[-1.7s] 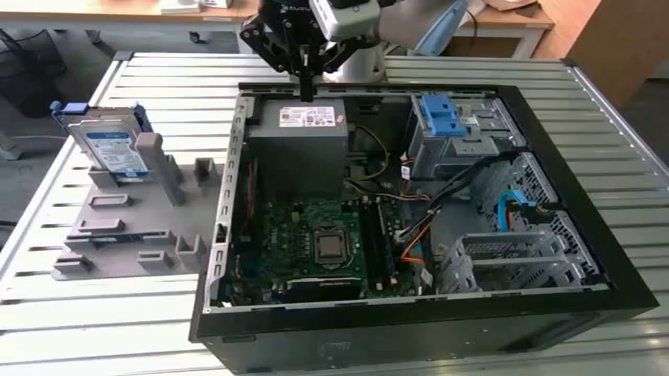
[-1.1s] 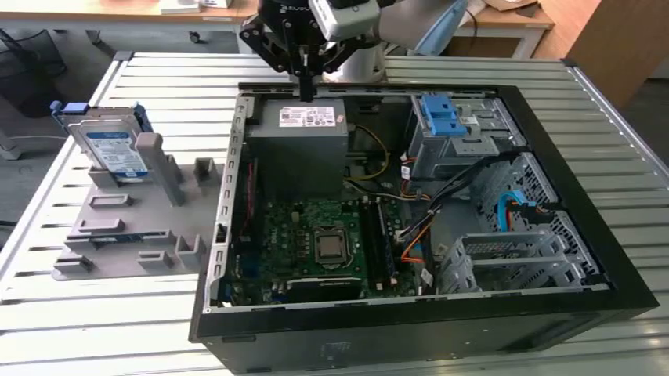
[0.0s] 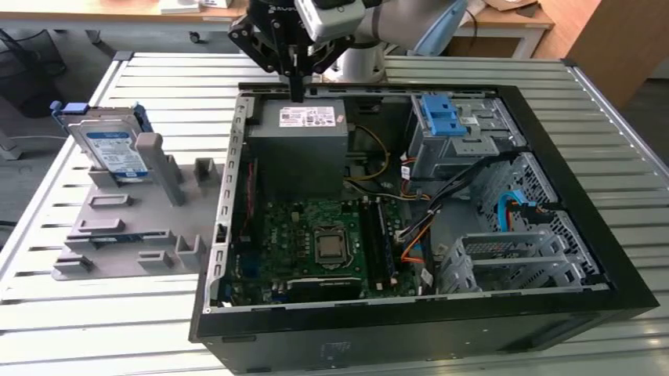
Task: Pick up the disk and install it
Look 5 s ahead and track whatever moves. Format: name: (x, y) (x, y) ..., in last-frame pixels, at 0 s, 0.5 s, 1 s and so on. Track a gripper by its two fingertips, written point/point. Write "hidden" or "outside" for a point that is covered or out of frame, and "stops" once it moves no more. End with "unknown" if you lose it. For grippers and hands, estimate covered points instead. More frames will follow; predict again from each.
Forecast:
gripper: (300, 101)/(299, 100) (297, 101)/(296, 101) (294, 101)/(294, 101) (292, 101)/(291, 101) (290, 101)/(289, 101) (287, 102)/(287, 102) (284, 102)/(284, 102) (281, 102)/(280, 102) (276, 103)/(275, 103) (272, 103)/(271, 103) (269, 103)/(268, 103)

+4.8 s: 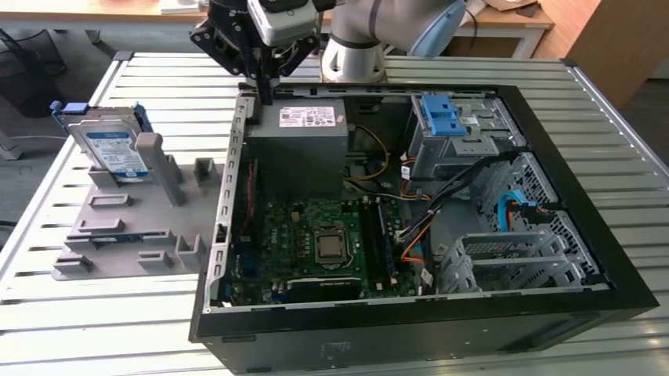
gripper: (270, 103)/(269, 103) (267, 104)/(267, 104) (264, 104)/(264, 104) (262, 105)/(261, 105) (259, 105)/(259, 105) (257, 106)/(256, 106) (254, 106)/(254, 106) (251, 107)/(251, 107) (248, 107)/(248, 107) (246, 108)/(245, 108) (243, 108)/(243, 108)

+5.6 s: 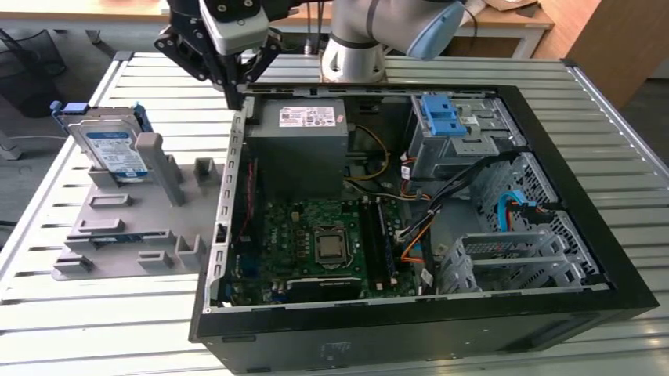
gripper: (239, 109)/(239, 109) (236, 109)/(236, 109) (232, 110)/(232, 110) (226, 110)/(225, 110) (217, 110)/(216, 110) (207, 109)/(206, 109) (197, 109)/(197, 109) (195, 109)/(194, 109) (194, 109)/(193, 109) (186, 109)/(185, 109) (174, 110)/(174, 110)

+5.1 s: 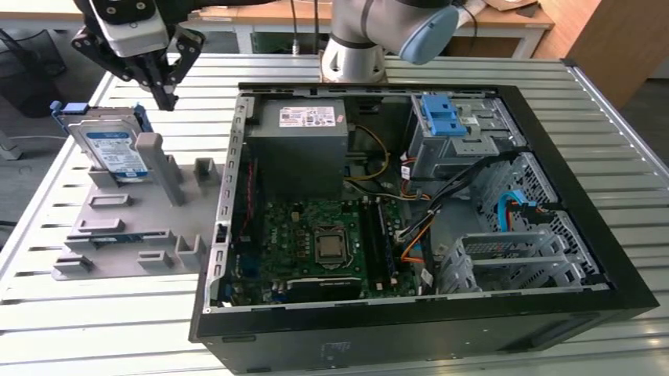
gripper: (172, 110)/(171, 110) (162, 111)/(161, 111) (151, 110)/(150, 110) (140, 109)/(139, 109) (130, 108)/(129, 108) (122, 109)/(121, 109) (113, 109)/(112, 109) (100, 110)/(100, 110) (91, 109)/(91, 109) (83, 108)/(82, 108) (76, 107)/(76, 107)

